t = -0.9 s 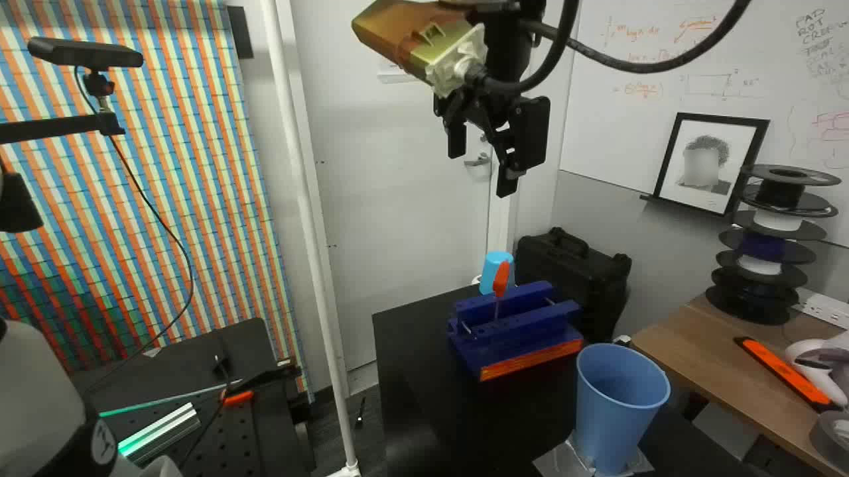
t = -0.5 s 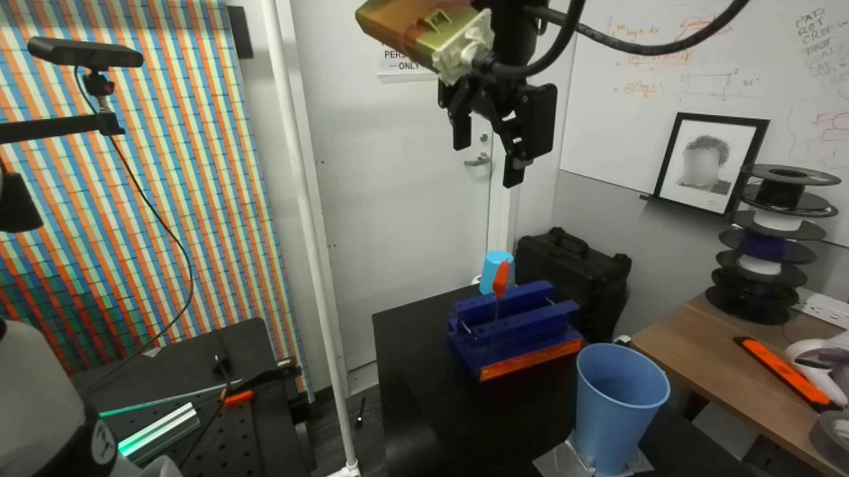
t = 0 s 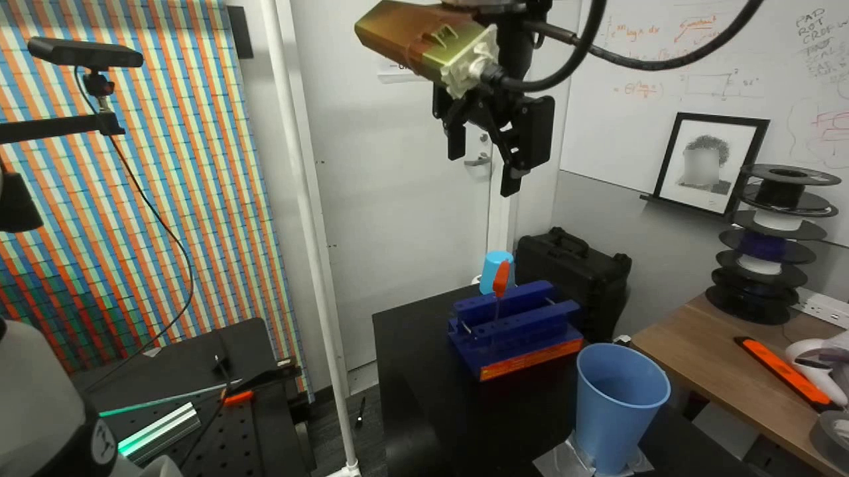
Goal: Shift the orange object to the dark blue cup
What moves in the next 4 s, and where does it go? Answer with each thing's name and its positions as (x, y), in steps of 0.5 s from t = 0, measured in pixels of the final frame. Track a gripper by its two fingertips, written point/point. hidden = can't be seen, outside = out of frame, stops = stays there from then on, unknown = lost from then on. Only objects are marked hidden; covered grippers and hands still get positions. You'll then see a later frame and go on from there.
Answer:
orange T-handle hex key: (500, 288) (500, 288) (500, 288) (502, 288) (511, 282) (528, 257) (567, 266) (607, 274) (630, 280)
gripper: (509, 194)/(459, 162) (521, 256)/(463, 228) (546, 287)/(490, 265) (514, 296)/(482, 285) (524, 285)/(511, 282) (534, 242)/(520, 240) (622, 171)/(604, 171) (652, 248)/(633, 244) (657, 297)/(639, 290)

